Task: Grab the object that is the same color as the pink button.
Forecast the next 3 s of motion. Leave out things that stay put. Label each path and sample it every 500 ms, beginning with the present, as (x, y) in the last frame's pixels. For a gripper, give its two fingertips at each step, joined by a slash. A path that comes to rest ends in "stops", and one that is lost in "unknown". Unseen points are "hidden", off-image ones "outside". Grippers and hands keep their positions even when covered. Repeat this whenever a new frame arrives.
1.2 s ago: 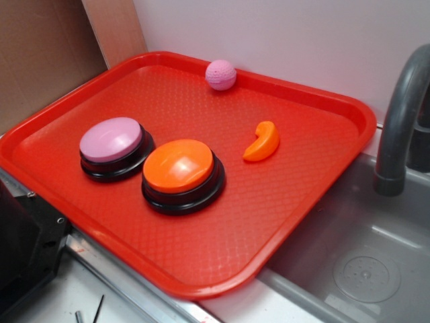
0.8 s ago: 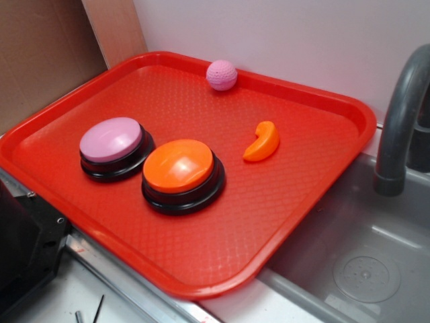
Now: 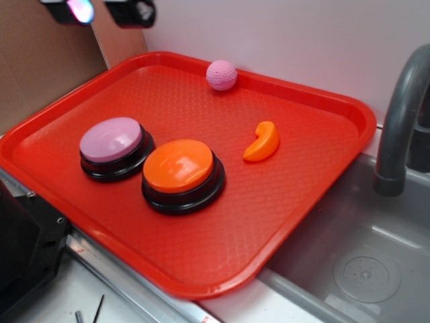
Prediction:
pink golf ball: (222, 75) (222, 75) (222, 75) (212, 69) (183, 43) (153, 16) (135, 0)
robot's right gripper: (92, 25)/(142, 26) (165, 49)/(209, 53) (200, 64)/(240, 73) (206, 78)/(243, 87) (202, 75)/(230, 81) (174, 26)/(203, 23) outside

